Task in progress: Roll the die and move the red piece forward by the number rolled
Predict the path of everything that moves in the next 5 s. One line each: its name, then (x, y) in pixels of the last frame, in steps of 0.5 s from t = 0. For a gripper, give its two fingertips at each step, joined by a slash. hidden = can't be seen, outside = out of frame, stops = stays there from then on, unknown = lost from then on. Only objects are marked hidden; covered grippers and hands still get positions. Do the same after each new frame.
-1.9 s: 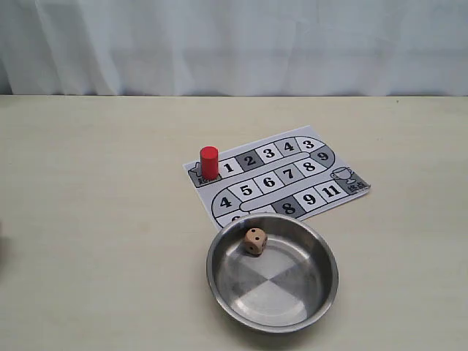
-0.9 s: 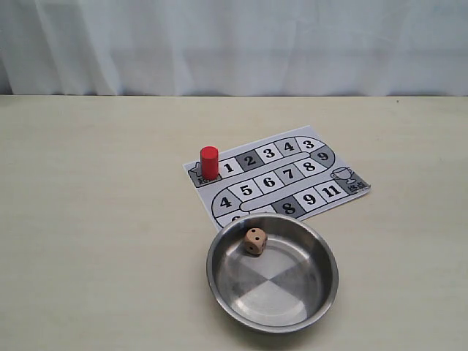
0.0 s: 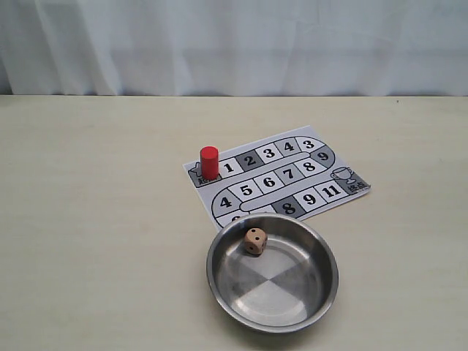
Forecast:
robot's right gripper: outside outside outside outside outside outside (375, 157)/(399, 145) (259, 233)/(292, 215) (243, 229)/(279, 213) (242, 244)/(276, 228) (239, 250)/(272, 233)

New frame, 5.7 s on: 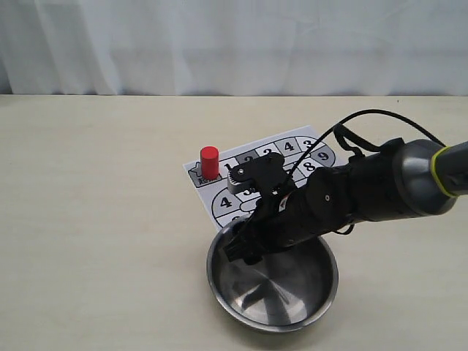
wooden die: hidden hidden hidden hidden (257, 208) hidden (351, 174) (311, 204) stops
robot's right gripper: (234, 249)/(266, 232) (234, 251)/(266, 234) (235, 259)/(267, 241) (242, 256)/(261, 245) (264, 208)/(285, 198) (390, 165)/(412, 164) (326, 159)/(368, 161) (338, 162)/(378, 161) (373, 164)/(375, 164) (356, 188)/(358, 187) (331, 207)/(333, 206)

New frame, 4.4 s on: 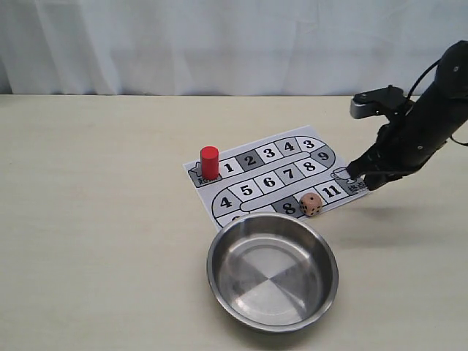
red cylindrical game piece: (209, 163) (209, 163) (209, 163) (209, 163) (209, 163) (209, 163) (209, 163) (209, 163) (213, 162) (214, 152) (227, 141)
robot's right gripper: (368, 185)/(370, 184) (330, 197)/(332, 196) (332, 225)/(333, 224) (331, 223)/(333, 222) (333, 226)/(335, 224) (327, 181)/(331, 178) (221, 146)/(253, 136) (194, 148)/(226, 136) (198, 163)/(225, 154) (199, 147)/(217, 141) (214, 145)/(231, 140)

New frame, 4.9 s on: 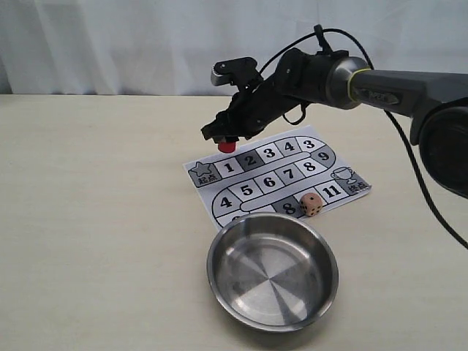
red cylindrical game piece: (227, 137) (227, 155) stops
robot's right gripper: (214, 138)/(232, 133) (214, 158)/(231, 153) (206, 153)/(239, 144) (236, 126)/(248, 124) (316, 135)/(318, 134) (394, 154)/(396, 155) outside outside stops

